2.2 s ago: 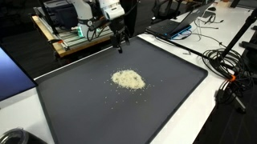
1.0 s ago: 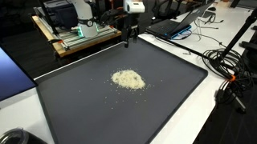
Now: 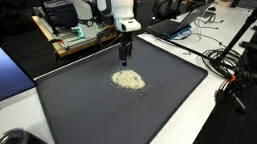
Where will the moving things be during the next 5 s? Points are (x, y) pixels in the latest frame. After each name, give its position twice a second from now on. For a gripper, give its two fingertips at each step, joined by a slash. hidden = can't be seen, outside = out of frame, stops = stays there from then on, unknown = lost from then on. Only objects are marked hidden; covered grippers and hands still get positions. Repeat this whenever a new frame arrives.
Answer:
gripper: (125, 65)/(129, 59) (128, 73)/(130, 65) (128, 77)/(130, 69) (128, 80)/(128, 72) (128, 79)/(128, 75) (128, 77)/(128, 76) (128, 77)/(128, 76) (128, 77)/(128, 76) (128, 78)/(127, 75) (129, 79)/(128, 70) (128, 74)/(128, 65)

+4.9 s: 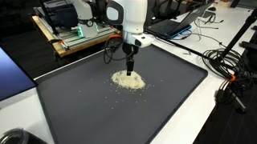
gripper: (129, 75)/(128, 66) (129, 68)/(129, 60) (134, 64)/(132, 57) (140, 63)/(138, 59) (139, 60)/(140, 58) (144, 60)/(146, 58) (146, 66)/(149, 61) (144, 73)/(147, 65) (140, 79)/(142, 68) (136, 84)/(138, 70) (132, 91)/(135, 75)

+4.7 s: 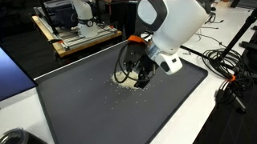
gripper: (135, 86)/(137, 71) (130, 91)/(133, 75) (125, 92)/(129, 76) (121, 90)/(124, 73) (116, 81)/(119, 66) (111, 76)/(116, 62) (107, 70)/(115, 57) (107, 66)/(118, 55) (108, 61)/(120, 54) (111, 58)/(122, 53) (113, 56)/(123, 52)

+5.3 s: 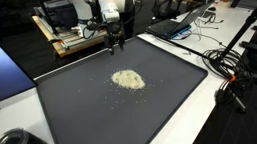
gripper: (114, 55)/(122, 52) (116, 54)/(123, 52) (115, 56)/(123, 53) (119, 55)/(124, 53) (124, 52)/(128, 49) (132, 47)/(133, 45) (130, 47)/(130, 46) (135, 52)/(134, 48) (138, 60)/(138, 53) (140, 71)/(140, 62) (142, 79)/(141, 69)

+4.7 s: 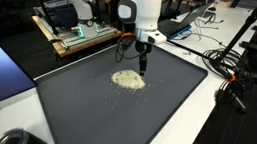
gripper: (141, 75)/(141, 66) (142, 81)/(142, 72) (142, 86)/(141, 76) (141, 87)/(141, 80) (140, 84)/(140, 83) (140, 84)/(140, 82) (140, 84)/(140, 83) (141, 84)/(141, 81) (142, 82)/(143, 73) (143, 79)/(147, 69) (144, 74)/(150, 68)

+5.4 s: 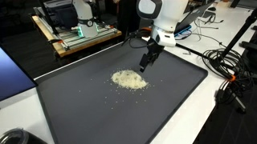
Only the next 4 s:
gripper: (142, 71)/(150, 66) (139, 75)/(148, 68) (134, 83)/(143, 72) (129, 88)/(137, 74) (124, 92)/(131, 76) (117, 85)/(123, 70) (112, 74)/(119, 60) (104, 71)/(112, 57) (103, 66)/(113, 54)

